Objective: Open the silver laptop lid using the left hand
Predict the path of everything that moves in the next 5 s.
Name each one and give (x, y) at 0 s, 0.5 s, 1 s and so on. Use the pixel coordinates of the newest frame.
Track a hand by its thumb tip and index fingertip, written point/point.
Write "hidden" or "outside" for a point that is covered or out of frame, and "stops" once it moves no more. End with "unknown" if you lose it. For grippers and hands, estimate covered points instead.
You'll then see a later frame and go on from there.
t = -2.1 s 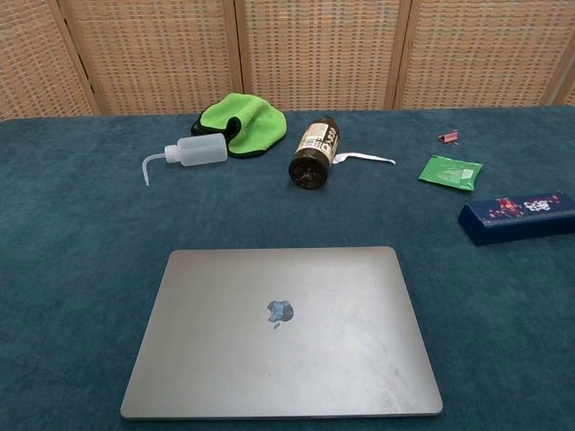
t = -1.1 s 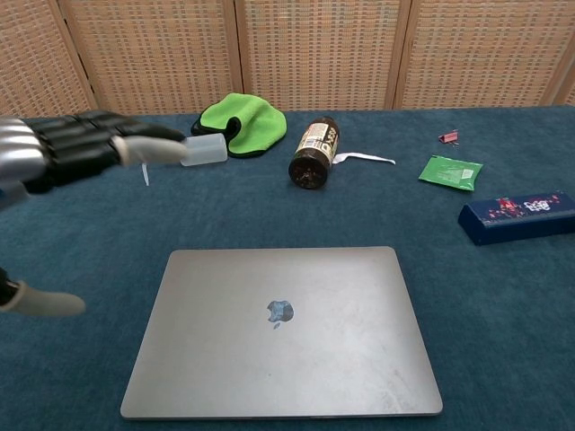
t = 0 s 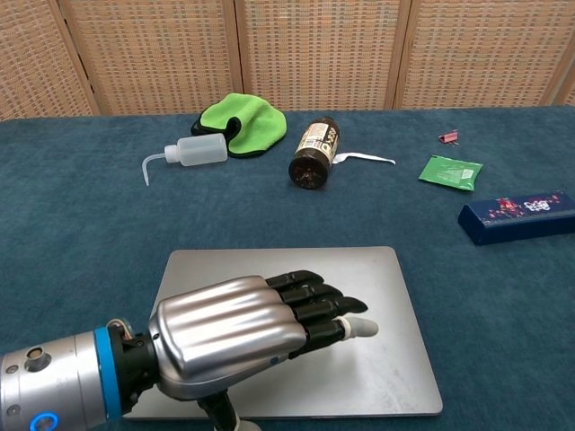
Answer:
silver laptop: (281, 330) (283, 328) (292, 316) (294, 292) (294, 262) (294, 250) (292, 249) (290, 247) (289, 246) stops
left robot hand: (259, 429)/(376, 329) (273, 425)/(379, 329) (289, 399)/(378, 319) (286, 350)/(370, 278) (290, 276)/(362, 198) (293, 239)/(357, 160) (287, 227)/(349, 147) (281, 218)/(341, 138) (277, 215)/(335, 135) (271, 208)/(326, 128) (248, 196)/(299, 117)
right robot hand: outside outside outside outside outside outside (543, 249)/(485, 261) (492, 267)/(430, 276) (453, 293)/(391, 294) (438, 304)/(378, 305) (438, 306)/(378, 306)

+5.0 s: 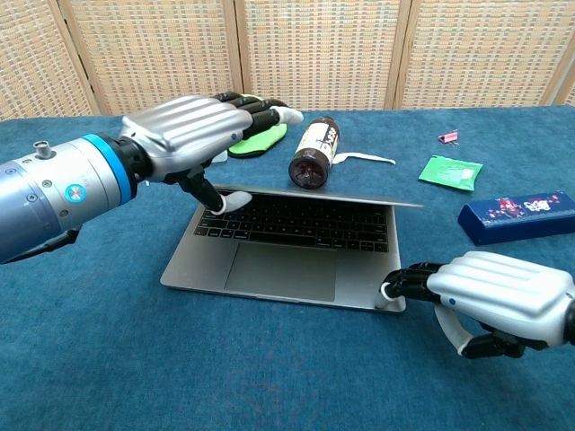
silver laptop: (287, 244) (290, 230) (293, 208) (296, 194) (301, 188) stops
left robot hand: (250, 197)/(301, 118) (235, 169)/(277, 93) (230, 131)/(262, 58) (241, 105)/(271, 33) (234, 83)/(261, 13) (226, 71)/(252, 4) (226, 71)/(250, 5) (221, 63)/(241, 0) (208, 48)/(224, 0) outside outside
right robot hand: (438, 306)/(378, 306) (439, 307)/(380, 308) (441, 308)/(384, 310) (444, 309)/(385, 311) (449, 312)/(389, 316) (445, 312)/(386, 317) (442, 317)/(382, 320) (448, 311)/(387, 315) (455, 277)/(391, 280) (536, 172)/(462, 173) outside

